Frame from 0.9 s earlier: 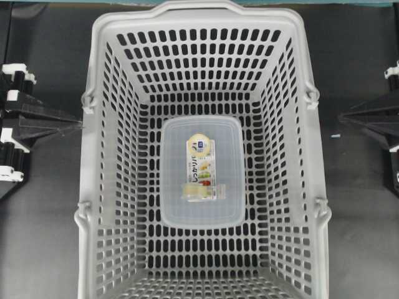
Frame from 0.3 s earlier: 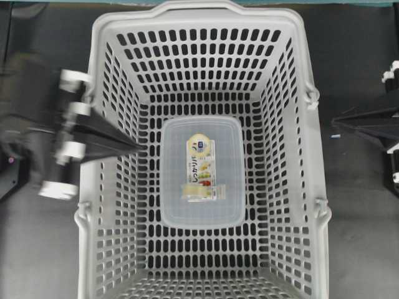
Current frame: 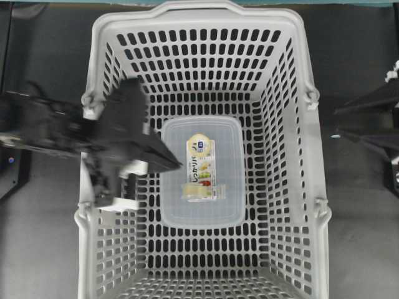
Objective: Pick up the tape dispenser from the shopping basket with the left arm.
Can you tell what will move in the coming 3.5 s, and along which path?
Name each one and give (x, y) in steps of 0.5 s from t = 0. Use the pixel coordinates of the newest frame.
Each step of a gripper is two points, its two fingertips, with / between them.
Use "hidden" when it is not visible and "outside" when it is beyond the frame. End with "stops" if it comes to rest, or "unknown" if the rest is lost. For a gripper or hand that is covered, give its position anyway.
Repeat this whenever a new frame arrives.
clear tape dispenser with yellowish tape: (203, 192) (203, 192) (204, 190) (205, 171) (205, 162) (206, 164) stops
left gripper: (181, 164)/(181, 166) (190, 153)/(194, 193) (197, 165)/(200, 198) (197, 159)/(200, 181) (194, 151)/(198, 173) (195, 153)/(198, 175) (196, 154)/(199, 176) (197, 155)/(201, 177)
right gripper: (335, 111)/(337, 130) (344, 101)/(347, 134) (347, 99)/(351, 137) stops

